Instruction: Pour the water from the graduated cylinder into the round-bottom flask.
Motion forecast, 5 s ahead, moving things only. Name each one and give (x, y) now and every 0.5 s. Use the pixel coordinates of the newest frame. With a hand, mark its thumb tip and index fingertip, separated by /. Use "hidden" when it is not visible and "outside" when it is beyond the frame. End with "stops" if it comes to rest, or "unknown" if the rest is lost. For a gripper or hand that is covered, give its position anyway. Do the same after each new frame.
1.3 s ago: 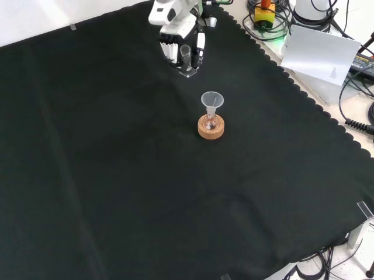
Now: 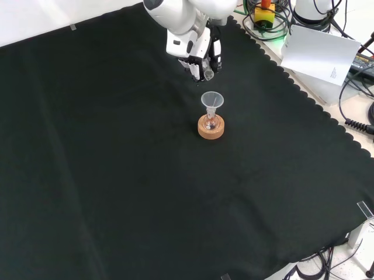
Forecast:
clear graduated cylinder: (205, 66) (208, 68) (211, 70) stops
white five-fingered robot hand: (216, 69)/(198, 76) (219, 70)/(201, 78) (221, 70)/(204, 80) (223, 70)/(207, 82) (224, 70)/(207, 82) (224, 68)/(207, 82) (223, 67)/(206, 80) stops

